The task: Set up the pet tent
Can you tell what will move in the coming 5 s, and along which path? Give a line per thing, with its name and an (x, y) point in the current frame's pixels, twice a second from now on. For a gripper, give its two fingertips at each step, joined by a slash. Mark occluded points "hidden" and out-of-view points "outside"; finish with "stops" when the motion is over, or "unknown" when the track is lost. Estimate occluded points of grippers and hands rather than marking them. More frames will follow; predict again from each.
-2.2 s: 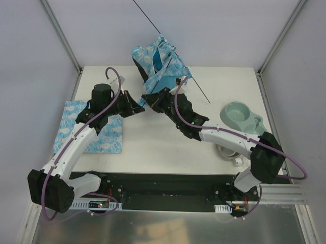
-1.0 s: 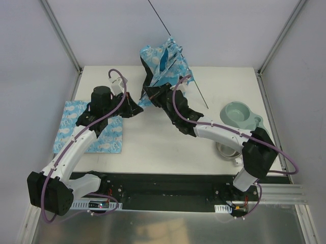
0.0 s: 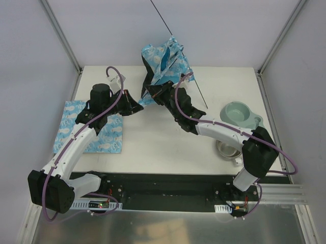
blue patterned pet tent with black poles: (166, 69) (166, 69) (166, 69) (165, 69) (163, 69) (160, 69) (158, 69) stops
robot's left gripper: (143, 107)/(143, 107) (143, 107)/(143, 107) (143, 107)/(143, 107) (143, 108)/(143, 108) (143, 110)/(143, 110) (142, 111)/(142, 111) (141, 113)/(142, 113) (132, 116)/(140, 117) (129, 114)/(138, 117) (133, 104)/(139, 109) (138, 106)/(138, 106)
robot's right gripper: (148, 86)/(148, 86) (149, 86)/(149, 86) (148, 87)/(148, 87) (146, 87)/(146, 87) (143, 89)/(143, 89) (140, 93)/(140, 93) (138, 95)/(138, 95) (137, 96)/(137, 96) (137, 94)/(137, 94) stops

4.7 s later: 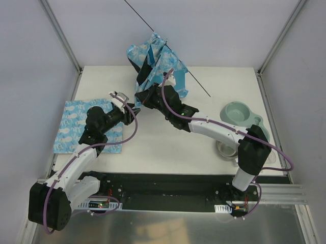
blue patterned pet tent with black poles: (156, 68) (156, 68) (155, 69) (154, 69) (151, 70) (153, 85) (152, 98) (151, 100) (152, 100) (151, 104) (156, 101)
robot's left gripper: (135, 104)/(140, 108) (137, 106)/(138, 106) (136, 110)/(137, 110) (136, 111)/(137, 111) (137, 113)/(137, 113) (125, 110)/(137, 121) (115, 103)/(133, 109) (117, 107)/(134, 105) (126, 104)/(133, 101) (135, 96)/(135, 96) (139, 92)/(139, 93)
robot's right gripper: (138, 94)/(138, 94) (138, 93)/(138, 93) (135, 95)/(135, 95) (134, 94)/(134, 94) (132, 97)/(132, 97) (144, 122)/(144, 122) (150, 138)/(160, 133) (162, 130)/(173, 127) (172, 115)/(183, 114) (182, 109)/(195, 107) (187, 118)/(201, 114)

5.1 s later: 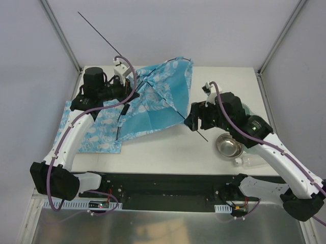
blue patterned pet tent with black poles: (157, 101) (162, 106) (163, 112) (162, 111) (156, 111) (154, 112) (166, 108) (159, 90) (160, 74) (162, 72) (162, 71)
robot's left gripper: (139, 93)/(140, 93) (143, 95)/(143, 96) (144, 94)/(144, 94) (146, 87)/(146, 88) (137, 74)/(148, 84) (118, 61)/(136, 70) (111, 65)/(130, 70) (121, 81)/(138, 86) (138, 103)/(150, 109) (150, 96)/(161, 104) (155, 92)/(162, 98)
robot's right gripper: (185, 121)/(199, 117) (187, 135)/(189, 134) (187, 147)/(187, 147) (186, 153)/(186, 153) (173, 144)/(173, 144) (172, 133)/(172, 133) (178, 122)/(178, 122) (166, 108)/(166, 108) (160, 91)/(160, 91) (158, 87)/(158, 87) (158, 87)/(158, 87)

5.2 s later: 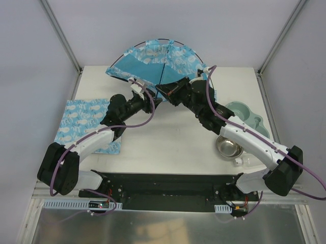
blue patterned pet tent with black poles: (162, 71) (164, 69) (166, 67) (167, 68) (169, 70) (170, 71) (170, 72) (170, 73) (170, 74) stops
robot's left gripper: (156, 93)/(162, 98) (159, 95)/(159, 96) (154, 98)/(154, 98) (153, 102)/(153, 102) (152, 104)/(153, 104) (151, 104)/(152, 105) stops
robot's right gripper: (158, 86)/(158, 86) (159, 84)/(159, 84) (165, 76)/(165, 76) (165, 73)/(165, 73) (163, 75)/(163, 75) (166, 77)/(166, 77) (166, 77)/(166, 77) (167, 79)/(167, 79) (168, 80)/(168, 80) (167, 81)/(167, 81) (162, 82)/(162, 82)

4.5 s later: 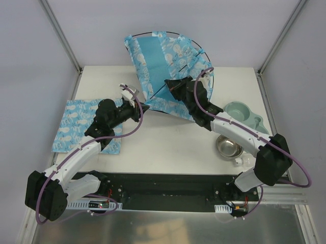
blue patterned pet tent with black poles: (170, 75) (167, 75) (165, 75) (164, 78) (165, 88) (167, 97) (176, 115) (186, 131) (191, 134) stops
robot's left gripper: (149, 105)/(149, 105) (150, 106)/(150, 106) (151, 109)/(151, 109) (152, 111)/(153, 112) (146, 106)/(151, 111) (137, 103)/(146, 109) (138, 101)/(148, 104) (145, 100)/(155, 104) (155, 109)/(163, 111) (158, 111)/(165, 112) (143, 102)/(154, 104)
robot's right gripper: (167, 81)/(167, 81) (162, 82)/(162, 82) (158, 83)/(158, 83) (156, 84)/(156, 84) (152, 94)/(152, 94) (147, 111)/(156, 112) (164, 128)/(176, 130) (183, 136)/(197, 138) (192, 138)/(206, 140) (194, 124)/(209, 125) (186, 112)/(194, 110)

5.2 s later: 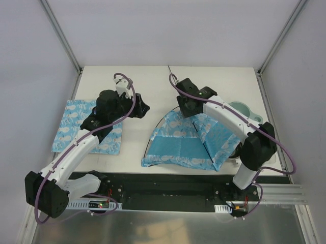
blue patterned pet tent with black poles: (191, 137) (193, 138) (190, 137) (179, 136) (165, 136) (153, 130) (141, 108) (140, 101) (145, 94) (158, 88) (170, 90)
robot's left gripper: (137, 103)/(149, 106) (130, 104)/(143, 107) (117, 91)/(132, 95) (118, 97)/(133, 99) (131, 113)/(142, 114) (136, 109)/(136, 109) (127, 83)/(127, 83) (125, 82)/(126, 82) (121, 83)/(132, 78) (115, 85)/(133, 87) (126, 96)/(142, 100)
robot's right gripper: (187, 115)/(194, 113) (191, 117)/(191, 117) (194, 111)/(194, 111) (174, 110)/(174, 110) (156, 110)/(156, 110) (145, 109)/(154, 101) (141, 104)/(155, 95) (125, 116)/(135, 109) (135, 107)/(135, 107) (165, 97)/(165, 97) (177, 98)/(178, 98)

